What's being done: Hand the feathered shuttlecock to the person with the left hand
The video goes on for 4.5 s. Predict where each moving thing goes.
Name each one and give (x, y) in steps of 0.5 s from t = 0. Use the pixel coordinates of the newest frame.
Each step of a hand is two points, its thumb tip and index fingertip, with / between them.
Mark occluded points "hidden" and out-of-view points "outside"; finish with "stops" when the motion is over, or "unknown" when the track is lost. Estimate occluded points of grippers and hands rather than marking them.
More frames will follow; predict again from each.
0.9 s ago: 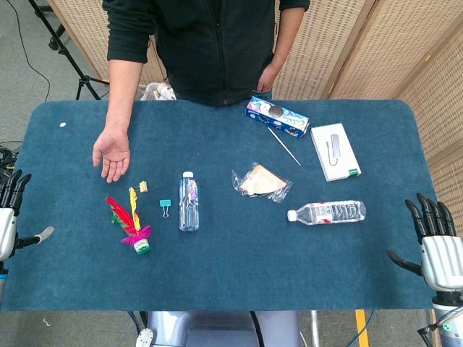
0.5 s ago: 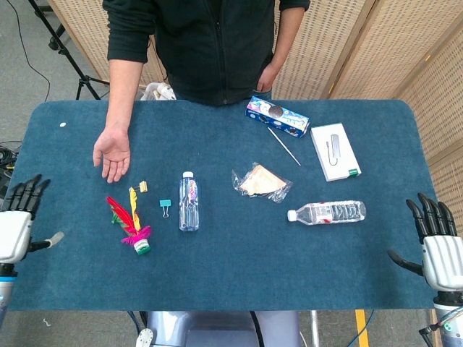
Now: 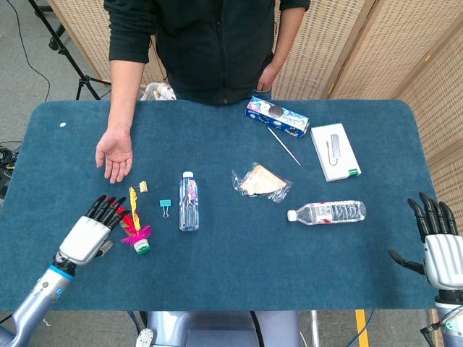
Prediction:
feathered shuttlecock: (133, 226) (133, 226) (134, 225) (134, 223) (132, 215) (120, 184) (110, 159) (105, 150) stops
left robot hand: (111, 244)/(129, 212) (115, 229)/(128, 206) (120, 218)/(129, 204) (121, 213)/(127, 204) (121, 212)/(128, 206) (110, 185)/(116, 180) (100, 157)/(106, 150) (95, 146)/(101, 140) (96, 146)/(106, 128) (88, 154)/(93, 113)

